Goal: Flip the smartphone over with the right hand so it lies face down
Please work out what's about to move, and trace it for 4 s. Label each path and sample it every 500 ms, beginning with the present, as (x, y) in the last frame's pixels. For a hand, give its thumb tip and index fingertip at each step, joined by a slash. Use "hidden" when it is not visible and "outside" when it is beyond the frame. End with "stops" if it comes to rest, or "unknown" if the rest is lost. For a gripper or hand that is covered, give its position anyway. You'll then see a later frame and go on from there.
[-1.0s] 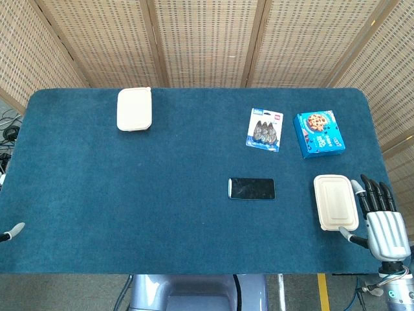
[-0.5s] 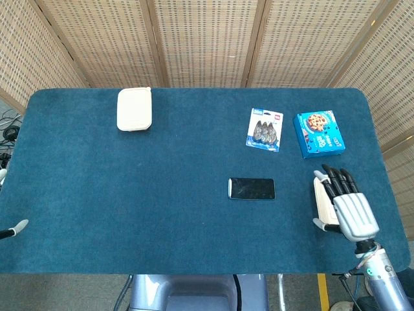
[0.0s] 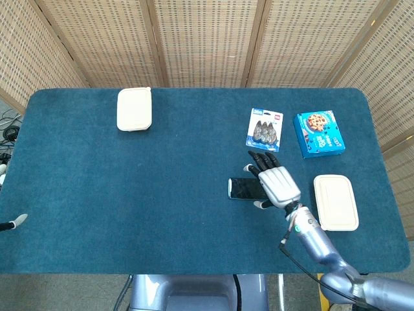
smartphone with light blue back: (252, 189) (252, 189) (252, 189) (252, 189) (246, 188) (232, 186) (228, 184) (247, 191) (247, 191)
left robot hand: (27, 215)/(5, 165) (27, 213)/(7, 163) (28, 213)/(8, 163) (27, 212)/(8, 163) (27, 211)/(8, 163) (28, 212)/(9, 163) (29, 214)/(11, 164) (31, 214)/(13, 164) (32, 216)/(15, 165)
right robot hand: (255, 203)/(245, 168) (239, 206)/(234, 174) (241, 203)/(237, 171) (240, 201)/(237, 172) (236, 200)/(233, 173) (225, 199)/(224, 171) (230, 199)/(231, 168) (266, 205)/(269, 161) (298, 211)/(299, 164)

